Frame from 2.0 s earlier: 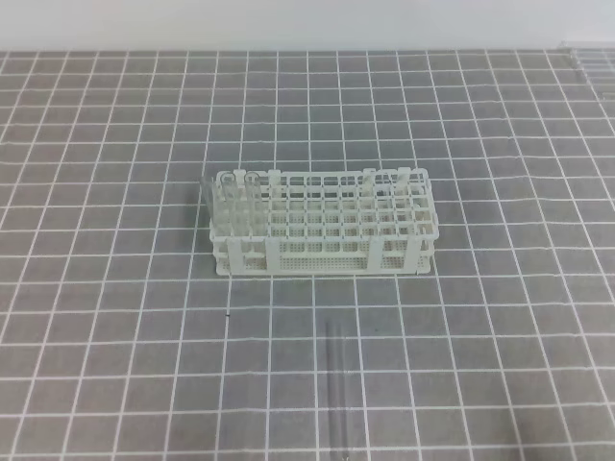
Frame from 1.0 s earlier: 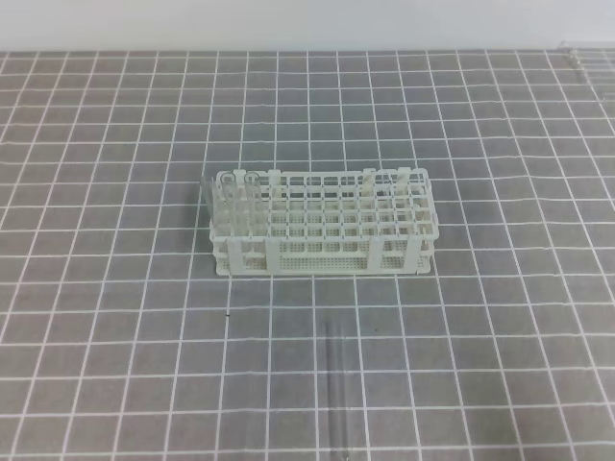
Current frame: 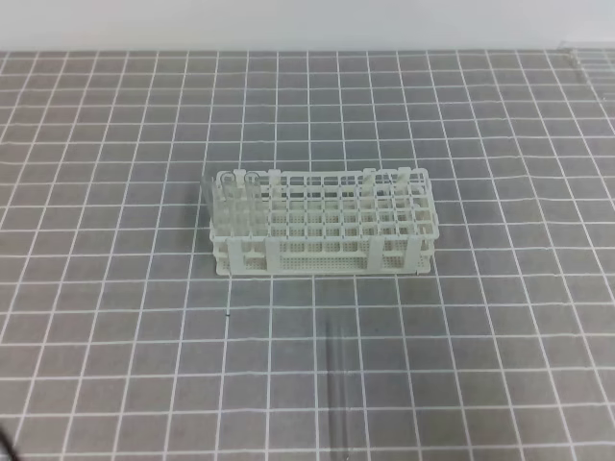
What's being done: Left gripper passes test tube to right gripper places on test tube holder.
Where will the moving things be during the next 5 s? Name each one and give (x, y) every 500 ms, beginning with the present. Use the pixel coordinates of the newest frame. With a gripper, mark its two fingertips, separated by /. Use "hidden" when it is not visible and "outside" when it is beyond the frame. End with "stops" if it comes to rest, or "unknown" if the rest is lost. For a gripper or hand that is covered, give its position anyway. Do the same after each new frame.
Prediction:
clear glass test tube: (337, 392) (337, 392) (337, 392) (337, 392) (337, 392) (338, 391) (342, 390) (346, 386) (340, 309) (264, 278) (243, 254)
left gripper: outside outside (350, 355)/(346, 373) (441, 376)/(431, 399) (409, 391)/(406, 416) (307, 420)/(390, 437) (313, 427)/(349, 438) (317, 423)/(335, 434) (305, 341)/(322, 354) (249, 332)/(270, 344) (240, 310)/(263, 322)
right gripper: outside outside (577, 378)/(578, 361) (572, 381)/(574, 364) (575, 373)/(577, 354) (574, 373)/(576, 354) (573, 373)/(576, 354) (572, 380)/(575, 361) (561, 379)/(564, 359) (446, 343)/(449, 324) (391, 283)/(399, 265)

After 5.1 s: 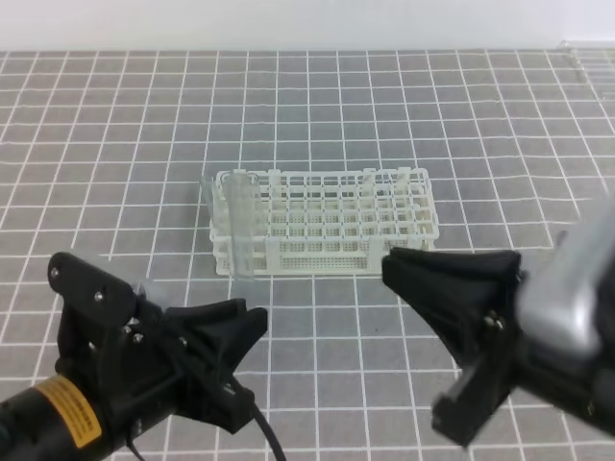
clear glass test tube: (242, 249) (264, 248) (283, 261) (289, 270) (296, 289) (298, 293) (292, 289) (299, 297) (299, 297) (299, 295) (293, 296)
left gripper: (241, 304)/(264, 316) (260, 299)/(282, 314) (276, 307)/(297, 325) (286, 314)/(307, 332) (288, 330)/(307, 347) (288, 333)/(307, 351) (287, 332)/(306, 350) (291, 341)/(309, 359) (292, 343)/(309, 361) (294, 343)/(309, 361) (285, 331)/(309, 382)
right gripper: (384, 270)/(393, 253) (355, 279)/(382, 251) (300, 272)/(355, 228) (276, 269)/(336, 224) (246, 270)/(307, 225) (240, 262)/(299, 220) (243, 257)/(295, 221) (242, 263)/(293, 228) (250, 267)/(285, 241) (263, 256)/(285, 240) (258, 262)/(281, 246)

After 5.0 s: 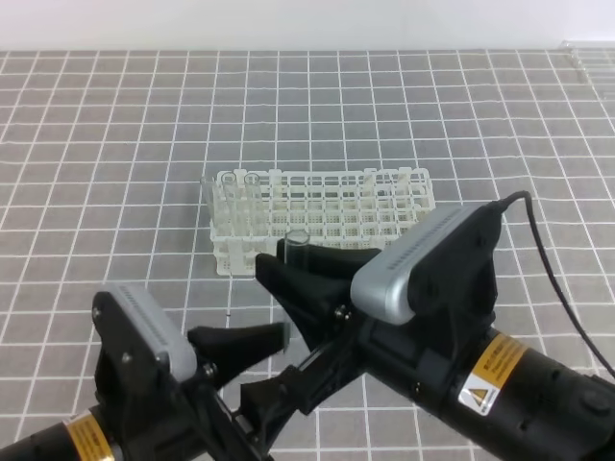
clear glass test tube: (293, 296) (330, 293) (337, 295) (337, 296) (337, 296) (333, 284) (322, 237) (311, 154) (285, 163) (281, 162) (284, 169)
left gripper: (285, 331)/(309, 382) (201, 327)/(215, 350) (58, 372)/(75, 394) (89, 423)/(106, 445) (99, 435)/(115, 456) stops
right gripper: (258, 262)/(281, 246) (295, 257)/(316, 243) (301, 260)/(323, 245) (301, 261)/(323, 246) (300, 262)/(323, 246) (298, 246)/(321, 230) (293, 194)/(315, 178) (287, 107)/(309, 98) (260, 122)/(280, 114) (257, 120)/(277, 113) (261, 128)/(281, 121)

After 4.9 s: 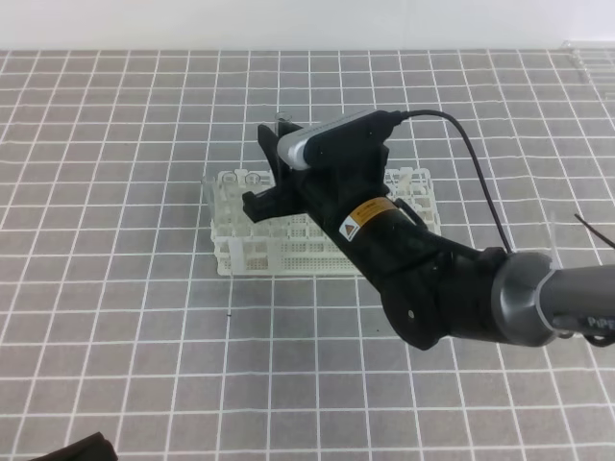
clear glass test tube: (283, 170) (285, 165) (283, 172) (283, 177) (281, 189) (280, 201) (280, 210) stops
right gripper: (260, 129)/(281, 122) (262, 123)/(282, 116) (261, 131)/(282, 125) (259, 136)/(283, 127) (347, 189)/(365, 175) (434, 241)/(448, 224) (504, 282)/(514, 263) outside outside outside outside

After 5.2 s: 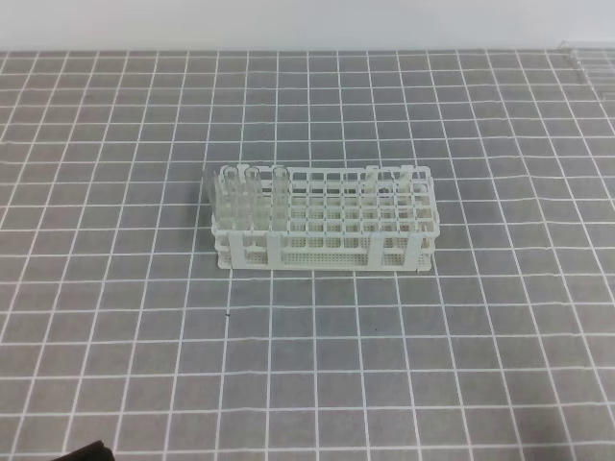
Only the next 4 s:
left gripper: (99, 443)/(113, 459) (85, 424)/(100, 445) outside outside outside (0, 415)/(3, 424) stops

